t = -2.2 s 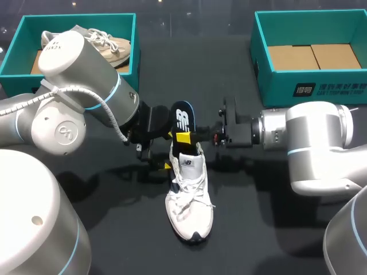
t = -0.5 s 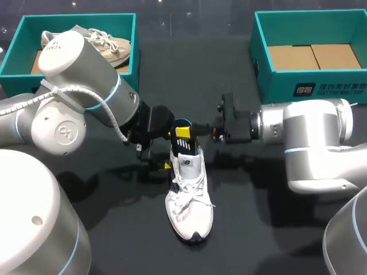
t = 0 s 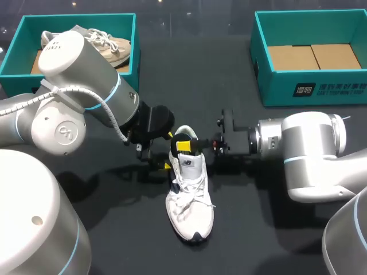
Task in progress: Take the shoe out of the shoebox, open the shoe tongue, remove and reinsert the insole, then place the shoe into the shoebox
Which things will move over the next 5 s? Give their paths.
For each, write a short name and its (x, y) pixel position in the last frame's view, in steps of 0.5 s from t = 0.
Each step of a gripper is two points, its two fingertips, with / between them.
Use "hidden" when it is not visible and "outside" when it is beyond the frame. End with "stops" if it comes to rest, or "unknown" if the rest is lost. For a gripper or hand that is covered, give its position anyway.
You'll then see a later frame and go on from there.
robot's left gripper: (169, 141)/(168, 168) (169, 141)/(168, 168) (169, 141)/(168, 168) (169, 141)/(168, 168) (169, 141)/(168, 168) (169, 141)/(168, 168) (169, 141)/(168, 168) (164, 140)/(161, 166) (149, 130)/(146, 156) (134, 120)/(132, 145) (124, 115)/(119, 141)
robot's right gripper: (177, 147)/(177, 147) (177, 146)/(179, 143) (179, 135)/(180, 135) (179, 150)/(179, 150) (177, 144)/(179, 141) (178, 147)/(178, 147) (176, 147)/(180, 143) (181, 136)/(185, 131) (190, 123)/(195, 120) (196, 110)/(202, 110) (200, 110)/(208, 111)

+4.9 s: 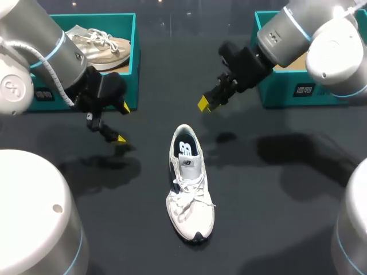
robot's left gripper: (126, 116)/(123, 141) (114, 106)/(106, 131) (115, 106)/(107, 130) (107, 100)/(97, 124) (108, 100)/(96, 124) (103, 99)/(89, 123) stops
robot's right gripper: (199, 110)/(207, 110) (201, 113)/(201, 113) (200, 118)/(200, 118) (187, 132)/(187, 132) (178, 136)/(179, 136) (184, 142)/(184, 142) (184, 150)/(185, 150) (186, 154)/(186, 154) (187, 151)/(187, 151) (195, 152)/(195, 152) (189, 156)/(189, 156)

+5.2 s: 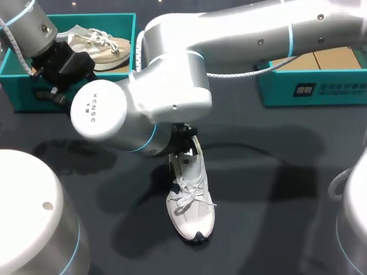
robot's right gripper: (186, 151)/(186, 151) (189, 147)/(189, 147) (184, 152)/(184, 152) (189, 149)/(189, 149) (189, 160)/(189, 159) (196, 154)/(196, 154) (193, 159)/(193, 159) (194, 161)/(195, 161) (190, 146)/(190, 146) (186, 160)/(186, 160) (190, 165)/(190, 165)

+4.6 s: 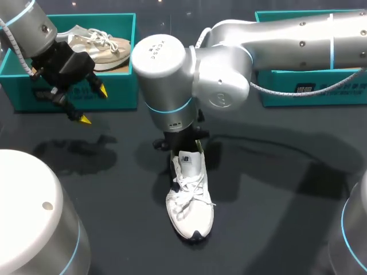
robot's right gripper: (186, 162)/(187, 162) (190, 163)/(190, 163) (188, 157)/(188, 157) (185, 164)/(192, 163) (180, 164)/(196, 161) (173, 165)/(204, 158) (173, 166)/(204, 160) (174, 168)/(204, 162) (175, 169)/(202, 164) (174, 170)/(203, 166) (175, 177)/(205, 173)

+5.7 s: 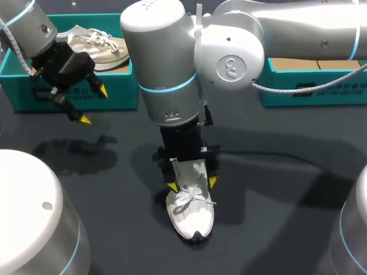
robot's right gripper: (177, 190)/(208, 186) (182, 184)/(194, 182) (177, 168)/(185, 167) (181, 169)/(187, 168) (185, 165)/(191, 163) (176, 156)/(189, 150) (170, 160)/(191, 136) (182, 155)/(188, 125) (185, 144)/(187, 116) (185, 150)/(186, 123) (186, 152)/(188, 129)

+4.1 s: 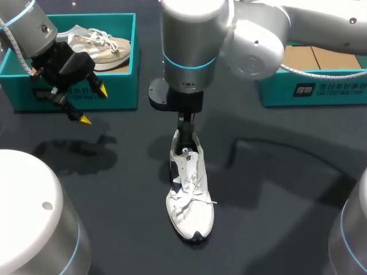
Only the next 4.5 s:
white sneaker: (189, 185) (189, 185) (189, 185) (189, 185) (200, 168) (219, 140) (237, 112) (262, 72) (280, 57) (324, 29)
robot's right gripper: (185, 144)/(187, 116) (186, 150)/(187, 124) (186, 150)/(187, 132) (185, 144)/(186, 140) (196, 126)/(197, 122) (216, 87)/(216, 83) (222, 78)/(223, 74) (253, 28)/(253, 24) (259, 23)/(259, 19) outside

